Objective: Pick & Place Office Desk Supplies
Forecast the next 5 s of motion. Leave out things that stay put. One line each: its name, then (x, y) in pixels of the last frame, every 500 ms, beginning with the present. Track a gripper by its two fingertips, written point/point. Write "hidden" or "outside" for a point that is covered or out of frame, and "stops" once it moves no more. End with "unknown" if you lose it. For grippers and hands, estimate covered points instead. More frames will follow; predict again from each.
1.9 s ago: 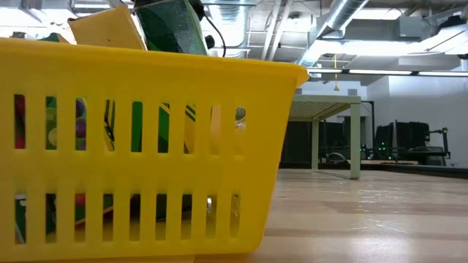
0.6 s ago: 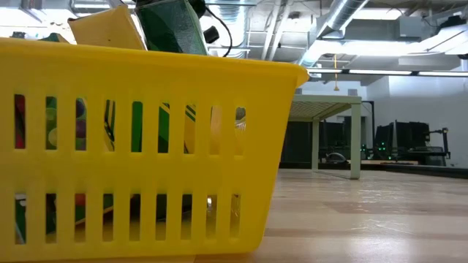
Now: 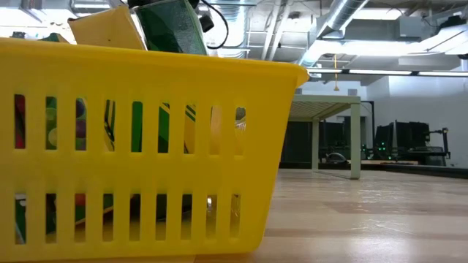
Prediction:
yellow plastic basket: (139, 150) (139, 150) (139, 150) (139, 150) (139, 150) (141, 149) (145, 149) (156, 146) (217, 134) (240, 155) (240, 155)
black plastic basket: hidden hidden hidden hidden hidden hidden hidden hidden (70, 56) (112, 48) (91, 68)
left gripper: (157, 73)/(175, 73) (145, 55)/(166, 55) (121, 33)/(146, 33) outside (48, 91)/(84, 88) (48, 108)/(78, 104) (48, 138)/(65, 135) (46, 152)/(53, 149) (37, 67)/(44, 65) (60, 54)/(66, 52) (53, 72)/(59, 70)

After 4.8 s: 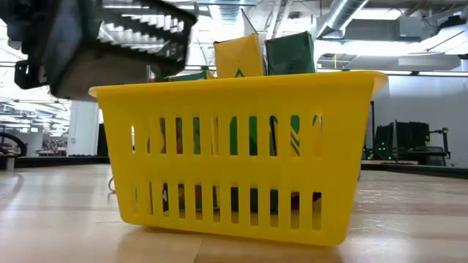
black plastic basket: (117, 47) (39, 110) (14, 144) (15, 152) stops
green-handled scissors: (132, 188) (132, 188) (132, 188) (132, 188) (132, 188) (132, 188) (133, 188) (127, 113) (49, 92) hidden hidden
left gripper: (62, 53)/(68, 50) (35, 111)/(41, 108) (21, 114)/(39, 121) (76, 94)/(99, 87) (100, 120)/(129, 104) (98, 159)/(126, 149) (112, 188)/(128, 184) (107, 117)/(116, 112) (39, 82)/(54, 75) (0, 97)/(20, 93) (0, 112)/(23, 111)

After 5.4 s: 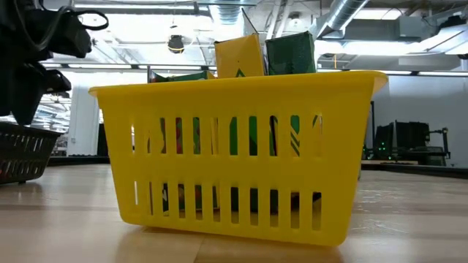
black plastic basket: (15, 152) (15, 152) (15, 152) (26, 141) (77, 84) (120, 40) (144, 21) (165, 10) (181, 28) (197, 44) (207, 56)
left gripper: (0, 124)/(25, 126) (0, 140)/(21, 140) (0, 155)/(18, 153) (17, 146)/(24, 144) (43, 93)/(49, 91) (75, 47)/(80, 45) (104, 22)/(109, 20) (130, 6)/(134, 4) (139, 27)/(143, 25) (155, 49)/(160, 48) (169, 65)/(173, 64)

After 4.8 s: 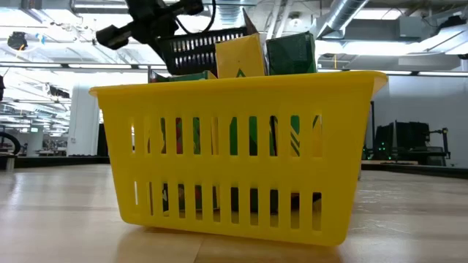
black plastic basket: (206, 53) (209, 61) (216, 66) (214, 72) (214, 72) (214, 72) (214, 72) (214, 72) (214, 72) (214, 72) (217, 73)
left gripper: (167, 63)/(171, 61) (172, 69)/(176, 68) (178, 72)/(183, 70) (173, 72)/(189, 66) (173, 72)/(189, 66) (172, 52)/(186, 46) outside (228, 23)/(238, 19) (232, 36)/(241, 34) (225, 63)/(241, 60) (223, 66)/(242, 62)

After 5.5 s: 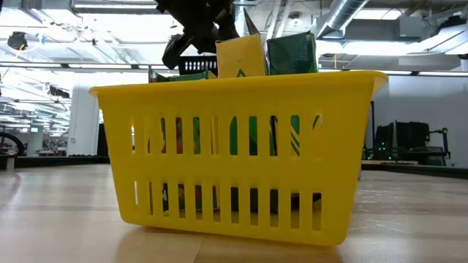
yellow plastic basket: (240, 155) (240, 155) (240, 155) (240, 155) (240, 155) (240, 155) (257, 156) (307, 51) (336, 1) (348, 11) (336, 28)
right gripper: outside outside outside (351, 0)/(388, 34) (344, 47)/(404, 74) (320, 148)/(400, 175) (351, 213)/(371, 218) (388, 76)/(397, 77) outside (380, 11)/(385, 12) (363, 28)/(368, 30)

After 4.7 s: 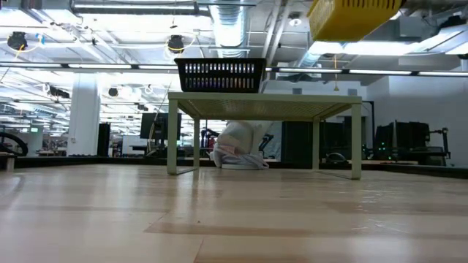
yellow plastic basket: (352, 15) (325, 37) (311, 56) (301, 71) (304, 74) (301, 74) (298, 77) stops
right gripper: (380, 11)/(385, 12) (352, 40)/(356, 42) (336, 58)/(340, 60) (324, 75)/(328, 76) (327, 82)/(331, 83) (323, 82)/(330, 83) (309, 84)/(325, 87) (306, 65)/(323, 70) (310, 32)/(324, 39) outside outside

